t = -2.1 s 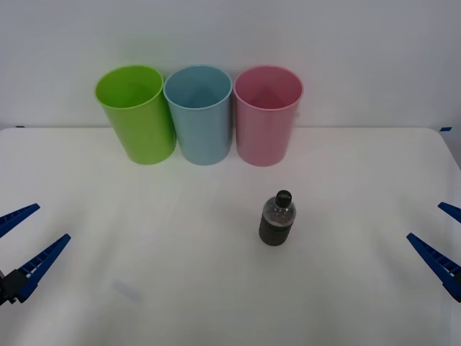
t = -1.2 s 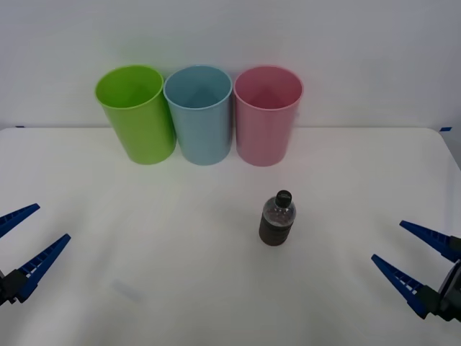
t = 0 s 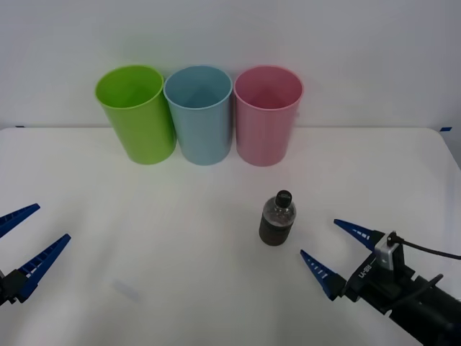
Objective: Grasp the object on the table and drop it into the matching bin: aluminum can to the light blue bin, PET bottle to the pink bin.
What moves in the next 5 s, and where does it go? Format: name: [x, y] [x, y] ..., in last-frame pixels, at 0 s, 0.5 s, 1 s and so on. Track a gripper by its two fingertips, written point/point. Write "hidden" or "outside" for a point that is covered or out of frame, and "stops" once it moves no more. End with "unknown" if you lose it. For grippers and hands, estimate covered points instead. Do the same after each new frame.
PET bottle with black cap: [277, 219] [277, 219] [277, 219] [277, 219] [277, 219] [277, 219] [276, 220] [274, 220] [281, 208] [289, 197] [296, 179]
robot's right gripper: [305, 250]/[336, 222] [283, 243]/[315, 216] [269, 234]/[302, 210] [260, 230]/[295, 207] [252, 227]/[286, 205] [248, 226]/[282, 203] [249, 225]/[281, 204] [260, 217]/[269, 211] [261, 213]/[270, 207] [268, 194]/[278, 187] [278, 181]/[287, 172]

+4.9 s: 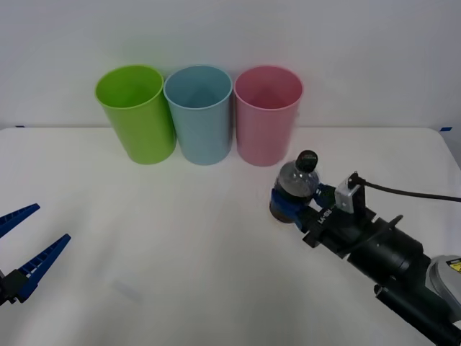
PET bottle with black cap: [294, 188] [303, 154] [311, 120] [305, 82] [295, 54] [287, 41] [280, 37] [279, 37] [263, 97] [262, 124] [262, 127]
robot's right gripper: [275, 185]/[284, 177] [301, 153]/[311, 146] [300, 120]/[309, 113] [282, 79]/[290, 75] [276, 51]/[285, 48] [269, 40]/[278, 38] [263, 37]/[273, 35] [262, 38]/[274, 35] [251, 41]/[287, 33] [261, 46]/[296, 37] [284, 70]/[318, 58]

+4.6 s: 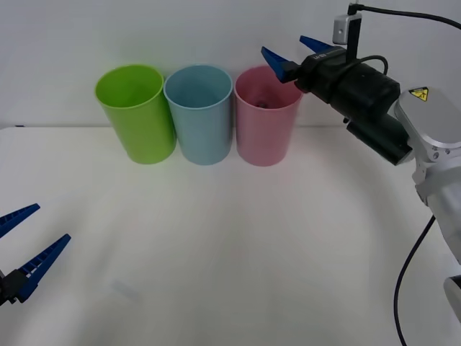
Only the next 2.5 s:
robot's right gripper: [265, 48]/[300, 39] [290, 78]/[323, 65] [318, 128]/[350, 111] [341, 179]/[371, 157] [367, 227]/[395, 196] [387, 267]/[412, 230]

